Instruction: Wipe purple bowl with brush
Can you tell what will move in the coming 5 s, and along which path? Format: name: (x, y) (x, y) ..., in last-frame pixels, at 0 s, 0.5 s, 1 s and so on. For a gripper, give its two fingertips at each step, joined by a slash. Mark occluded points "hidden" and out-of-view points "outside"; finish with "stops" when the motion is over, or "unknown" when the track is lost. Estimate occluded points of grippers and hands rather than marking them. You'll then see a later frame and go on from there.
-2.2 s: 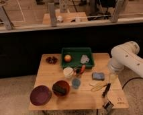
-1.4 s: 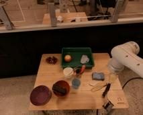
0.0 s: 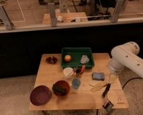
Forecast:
brush with black handle: (107, 99) (107, 99) (107, 99) (107, 99) (107, 99) (107, 99) (107, 99) (107, 99) (107, 99) (108, 99) (110, 96)
robot's right gripper: (110, 83)/(106, 67) (114, 96)/(104, 80) (118, 104)/(103, 90) (118, 103)/(102, 91) (117, 101)/(101, 91) (113, 94)/(97, 87) (113, 93)/(97, 88) (115, 94)/(99, 90) (113, 96)/(98, 93) (106, 96)/(101, 95) (107, 92)/(106, 91)

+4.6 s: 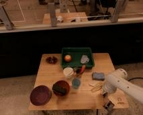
brush with black handle: (108, 99) (111, 95) (111, 92) (107, 90) (96, 86) (85, 82) (75, 80) (67, 80) (67, 80) (58, 79) (50, 79)
robot's right gripper: (105, 95)/(102, 95) (108, 91)/(107, 90) (108, 84)/(107, 83) (107, 83)/(106, 83) (105, 82)/(104, 82) (90, 76)/(89, 76) (72, 71)/(71, 70) (66, 71)/(65, 70) (66, 71)/(65, 70) (59, 70)/(58, 70) (47, 73)/(46, 73)

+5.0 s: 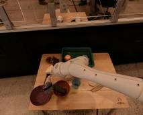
brush with black handle: (50, 79) (49, 79) (44, 79) (39, 80) (39, 81) (39, 81) (40, 82) (40, 84) (37, 85) (35, 87) (37, 88)
robot's right gripper: (47, 73)/(46, 73) (46, 75)/(45, 75) (42, 75)/(41, 74) (35, 76)/(34, 75) (35, 78)/(34, 78) (35, 78)/(35, 78) (37, 80)/(36, 80) (36, 83)/(36, 82) (33, 82)/(32, 82) (30, 85)/(29, 85) (32, 86)/(31, 86)

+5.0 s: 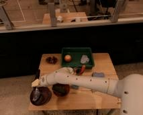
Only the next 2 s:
brush with black handle: (37, 88) (38, 85) (39, 82) (37, 84) (39, 86)
robot's right gripper: (32, 86)/(31, 86) (39, 85)/(38, 85) (37, 81)/(36, 81) (31, 82)/(30, 82) (33, 85)/(33, 85)

